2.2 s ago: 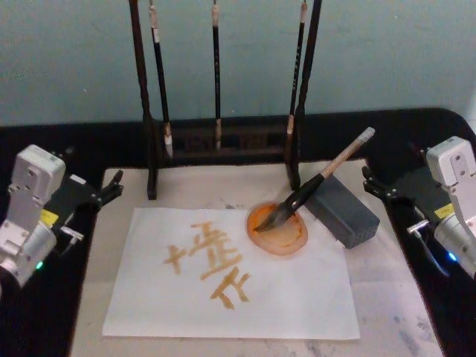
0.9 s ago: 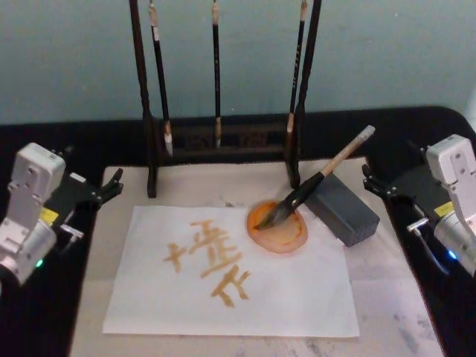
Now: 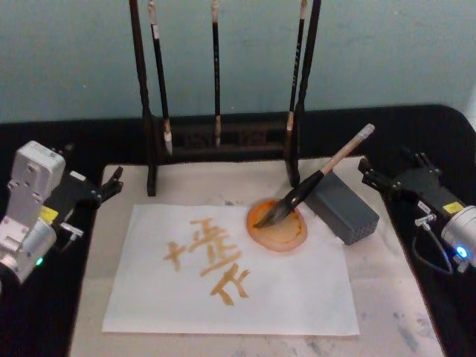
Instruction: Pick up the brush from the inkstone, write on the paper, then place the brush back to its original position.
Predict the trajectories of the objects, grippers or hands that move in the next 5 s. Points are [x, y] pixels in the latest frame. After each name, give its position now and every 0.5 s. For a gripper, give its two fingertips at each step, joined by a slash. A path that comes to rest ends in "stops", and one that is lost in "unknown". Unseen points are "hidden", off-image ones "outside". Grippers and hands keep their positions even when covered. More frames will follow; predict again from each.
large calligraphy brush: [312, 181] [312, 181] [312, 181] [312, 181] [312, 181] [312, 181] [313, 180] [314, 175] [315, 167] [310, 152] [286, 148]
robot's right gripper: [363, 162]/[402, 148] [373, 148]/[396, 156] [372, 138]/[388, 156] [356, 130]/[371, 149] [348, 124]/[363, 142] [349, 126]/[362, 141] [354, 131]/[359, 138] [356, 133]/[359, 137] [356, 120]/[359, 124] [349, 94]/[352, 97] [316, 74]/[320, 74]

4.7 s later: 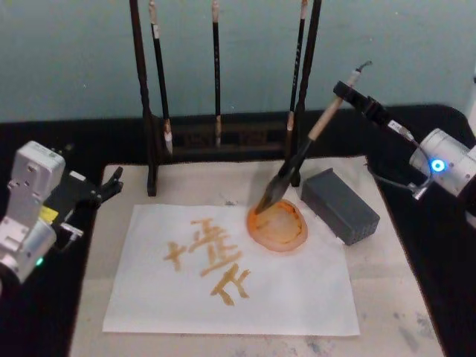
large calligraphy brush: [306, 144] [273, 151] [263, 176] [249, 201] [238, 220] [241, 222] [246, 220] [251, 217] [246, 220] [241, 223] [243, 225]
robot's right gripper: [340, 85]/[343, 87] [294, 81]/[298, 81] [268, 111]/[273, 108] [249, 129]/[255, 124] [234, 153]/[239, 147] [228, 162]/[232, 157] [235, 160]/[239, 155] [249, 148]/[254, 144] [253, 145]/[258, 141] [237, 156]/[242, 151] [240, 159]/[245, 155]

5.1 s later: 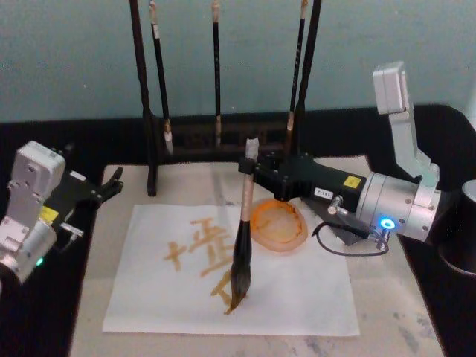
large calligraphy brush: [244, 225] [252, 219] [262, 210] [265, 208] [266, 199] [266, 184] [266, 168] [270, 161] [276, 157] [295, 140] [314, 145]
robot's right gripper: [242, 159]/[247, 154] [251, 154]/[256, 149] [261, 146]/[267, 141] [266, 141]/[272, 137] [266, 133]/[271, 129] [259, 126]/[265, 121] [268, 103]/[274, 98] [282, 91]/[289, 87] [281, 92]/[288, 88] [321, 72]/[326, 71] [362, 83]/[364, 87]

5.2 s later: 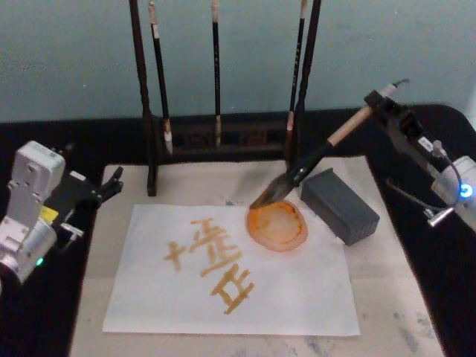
large calligraphy brush: [321, 150] [326, 167] [323, 176] [318, 178] [314, 178] stops
robot's right gripper: [373, 96]/[374, 101] [378, 125]/[378, 130] [370, 128]/[371, 133] [361, 128]/[363, 133] [356, 127]/[359, 132] [356, 129]/[359, 134] [356, 129]/[359, 134] [352, 122]/[360, 138] [350, 119]/[363, 142] [359, 120]/[374, 144] [365, 137]/[407, 133]

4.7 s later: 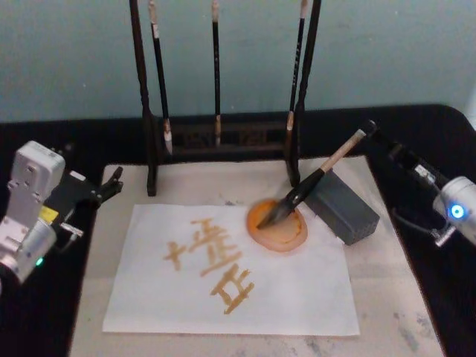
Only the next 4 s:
robot's right gripper: [368, 125]/[391, 141] [354, 146]/[399, 134] [347, 161]/[395, 145] [345, 171]/[391, 158] stops

